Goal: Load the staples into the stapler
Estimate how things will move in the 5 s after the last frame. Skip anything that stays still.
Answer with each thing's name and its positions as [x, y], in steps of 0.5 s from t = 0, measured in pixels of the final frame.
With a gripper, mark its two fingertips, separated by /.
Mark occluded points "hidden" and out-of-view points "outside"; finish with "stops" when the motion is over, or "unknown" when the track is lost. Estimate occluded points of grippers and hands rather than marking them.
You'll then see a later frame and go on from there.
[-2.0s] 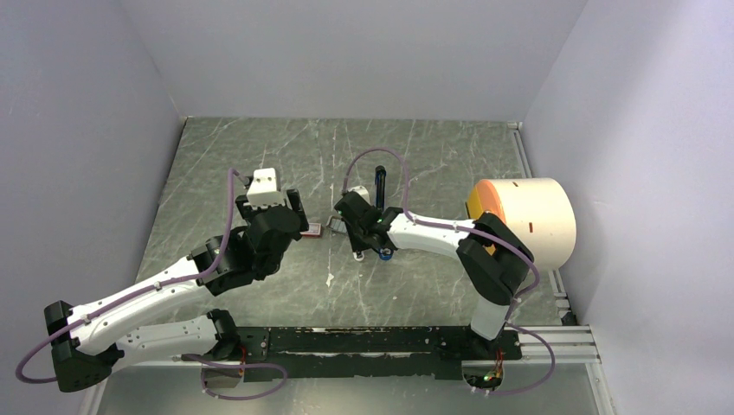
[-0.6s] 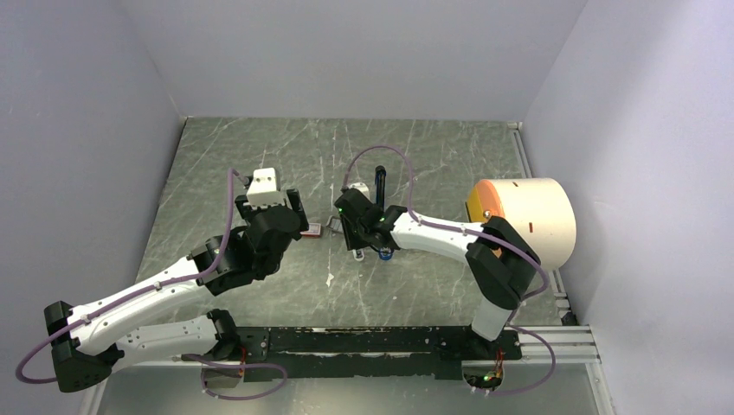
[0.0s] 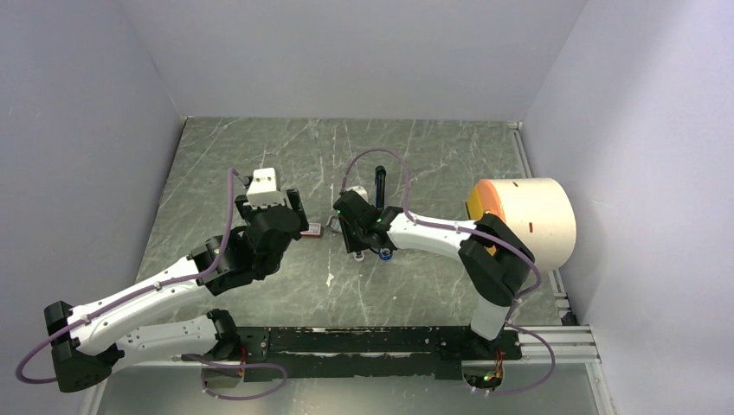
robot's left gripper: [268, 204]/[298, 201] [268, 204]/[298, 201] [268, 208]/[297, 202] [288, 231]/[318, 226] [318, 252]/[333, 248] [340, 254]/[346, 252] [347, 254]/[351, 253] [352, 256]/[353, 255] stops
robot's right gripper: [348, 246]/[356, 244] [349, 247]/[356, 245] [350, 219]/[362, 217] [345, 215]/[365, 212] [349, 222]/[362, 220] [351, 223]/[359, 221] [350, 223]/[357, 222] [350, 224]/[357, 224] [355, 227]/[362, 227] [356, 236]/[363, 235] [356, 245]/[364, 244]

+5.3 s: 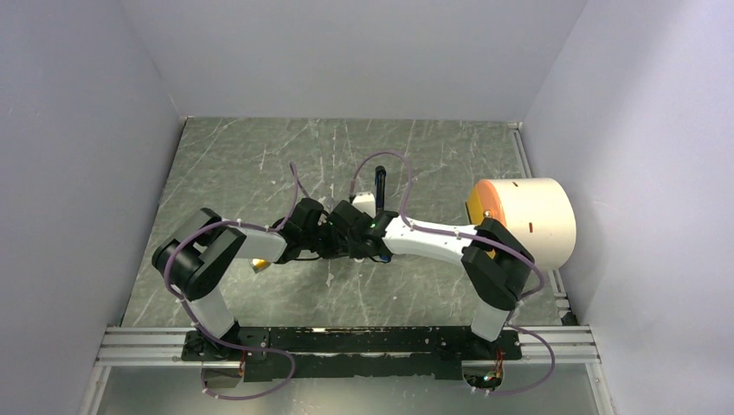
robot's left gripper: [353, 254]/[355, 253] [350, 253]/[353, 252] [338, 254]/[343, 253] [330, 254]/[338, 252] [312, 244]/[326, 239] [305, 243]/[329, 236] [313, 245]/[338, 240] [355, 222]/[366, 221] [382, 238]/[387, 238] [383, 248]/[387, 248] [385, 247]/[388, 247]
robot's right gripper: [357, 251]/[364, 250] [356, 255]/[363, 254] [354, 253]/[364, 251] [349, 245]/[369, 243] [373, 180]/[403, 182] [370, 169]/[392, 166] [377, 174]/[387, 173] [391, 169]/[401, 169] [398, 173]/[408, 174] stops

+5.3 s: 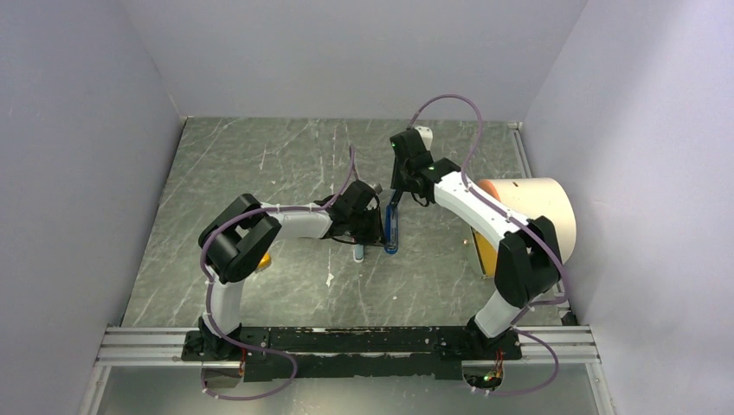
small light blue stapler: [358, 250] [358, 250] [358, 250] [347, 253] [339, 255] [339, 255] [339, 255] [337, 255] [336, 255] [333, 254] [330, 259]
robot's left gripper: [385, 246]/[387, 246] [385, 245]/[387, 245] [384, 243]/[386, 243] [381, 243]/[383, 243] [374, 245]/[376, 244] [371, 239]/[375, 238] [336, 221]/[351, 219] [303, 245]/[317, 242] [308, 248]/[321, 245] [310, 252]/[329, 248] [316, 256]/[330, 253]
robot's right gripper: [397, 182]/[406, 183] [396, 196]/[405, 197] [392, 217]/[402, 218] [390, 236]/[399, 237] [387, 239]/[396, 240] [384, 231]/[401, 233] [377, 218]/[399, 219] [342, 249]/[354, 246] [343, 253]/[345, 252] [338, 253]/[340, 253] [337, 256]/[338, 256]

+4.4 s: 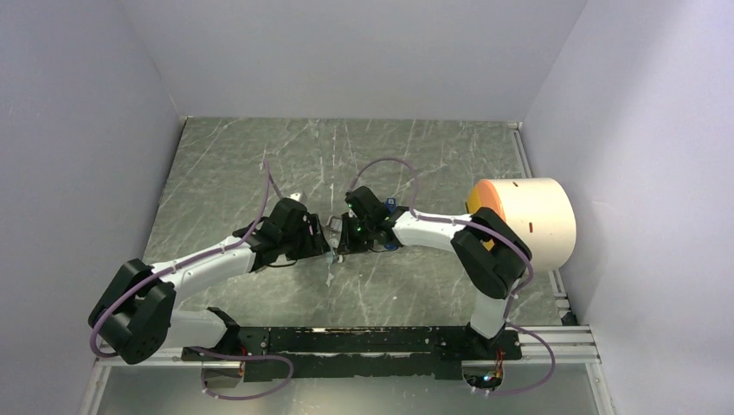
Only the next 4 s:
robot's left gripper: [309, 251]/[328, 248] [314, 256]/[330, 253] [326, 255]/[333, 253] [320, 247]/[326, 246] [321, 252]/[332, 251] [314, 250]/[336, 250] [319, 244]/[325, 244] [325, 247]/[327, 247] [327, 245]/[329, 245]
robot's right gripper: [339, 253]/[340, 253] [337, 256]/[338, 256] [338, 256]/[341, 256] [352, 238]/[363, 239] [365, 228]/[377, 229] stops

